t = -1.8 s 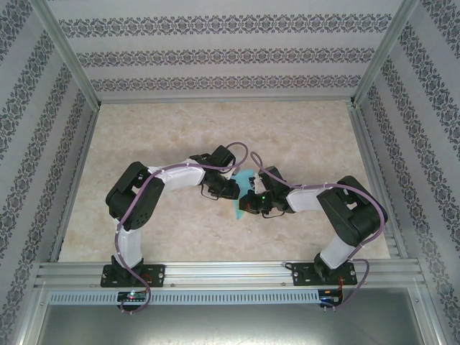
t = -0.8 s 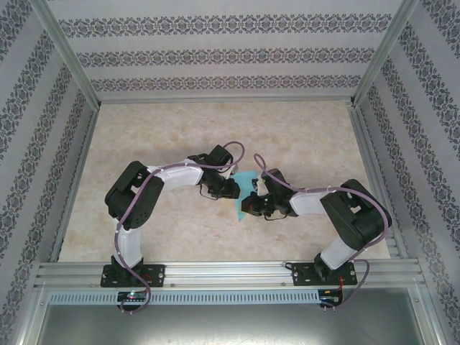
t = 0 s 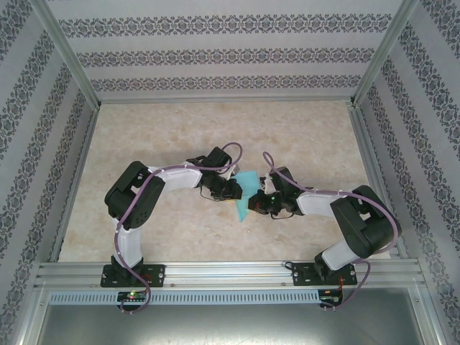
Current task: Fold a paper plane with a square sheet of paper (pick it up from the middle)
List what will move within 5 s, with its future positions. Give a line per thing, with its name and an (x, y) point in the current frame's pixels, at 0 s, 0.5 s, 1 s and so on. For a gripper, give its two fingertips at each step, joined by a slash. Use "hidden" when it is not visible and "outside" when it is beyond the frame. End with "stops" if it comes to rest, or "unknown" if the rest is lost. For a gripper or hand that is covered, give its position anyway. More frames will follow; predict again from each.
robot's right gripper: (248, 207)/(248, 207) (248, 207)/(248, 207) (248, 206)/(248, 206) (248, 206)/(248, 206) (239, 208)/(239, 208) (237, 210)/(237, 210) (235, 212)/(235, 212) (240, 207)/(240, 207) (245, 205)/(245, 205) (249, 202)/(249, 202) (250, 200)/(250, 200)

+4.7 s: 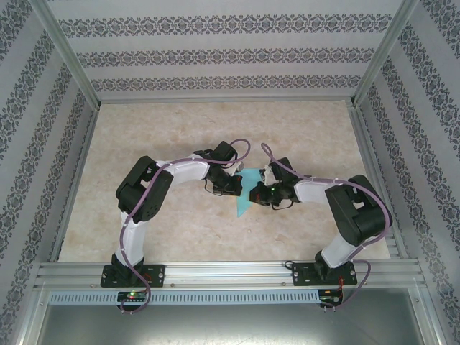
robot's right gripper: (249, 200)/(249, 200) (250, 201)/(250, 201) (253, 196)/(253, 196) (254, 190)/(254, 190) (256, 192)/(256, 192) (256, 192)/(256, 192) (248, 194)/(248, 194) (239, 203)/(239, 203) (239, 207)/(239, 207) (237, 207)/(237, 207) (234, 210)/(234, 210)

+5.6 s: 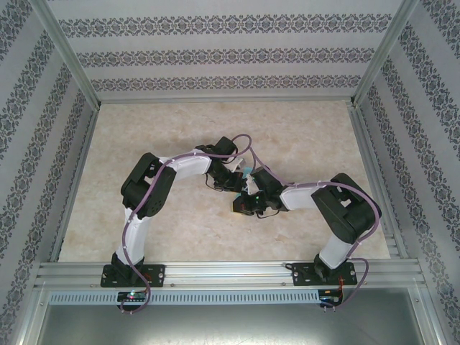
robot's left gripper: (240, 193)/(240, 193) (239, 192)/(239, 192) (239, 192)/(239, 192) (239, 192)/(239, 192) (239, 192)/(239, 192) (239, 192)/(239, 192) (239, 192)/(241, 192) (232, 185)/(239, 186) (239, 191)/(241, 191) stops
robot's right gripper: (232, 211)/(232, 211) (232, 211)/(232, 211) (230, 210)/(230, 210) (236, 203)/(236, 203) (247, 201)/(247, 201) (252, 193)/(252, 193) stops

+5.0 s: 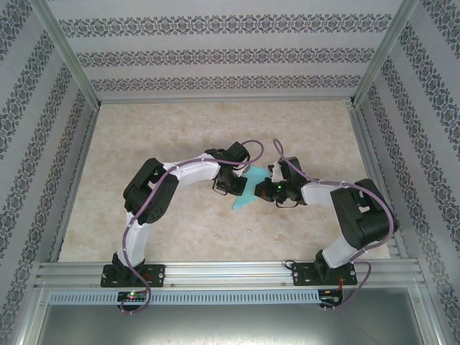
robot's right gripper: (254, 193)/(254, 193) (250, 198)/(250, 198) (250, 198)/(250, 198) (251, 199)/(251, 199) (260, 190)/(263, 192) (264, 192)/(268, 195) (262, 191)/(266, 194) (260, 188)/(264, 191) (261, 190)/(266, 194) (260, 187)/(264, 191) (255, 190)/(259, 194)

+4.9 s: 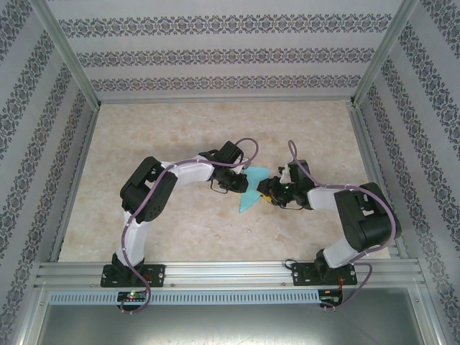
robot's right gripper: (256, 190)/(261, 194) (256, 194)/(257, 195) (258, 196)/(258, 196) (259, 196)/(259, 196) (259, 197)/(259, 197) (256, 195)/(256, 195) (252, 192)/(252, 192) (252, 191)/(255, 193) (254, 197)/(258, 199) (254, 201)/(255, 201) (251, 201)/(252, 201)

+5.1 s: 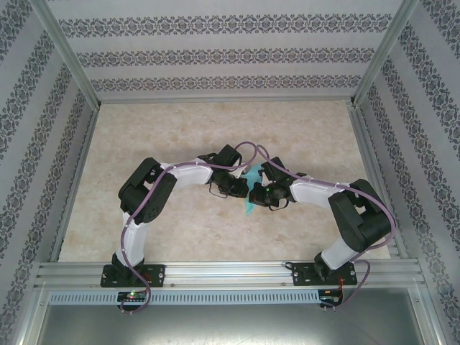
robot's left gripper: (245, 196)/(246, 196) (245, 196)/(246, 196) (245, 196)/(246, 196) (244, 195)/(245, 195) (244, 195)/(245, 195) (241, 190)/(244, 190) (244, 178)/(250, 178) (242, 178)/(249, 177) (242, 180)/(249, 179) (239, 181)/(246, 180) (242, 184)/(247, 183)

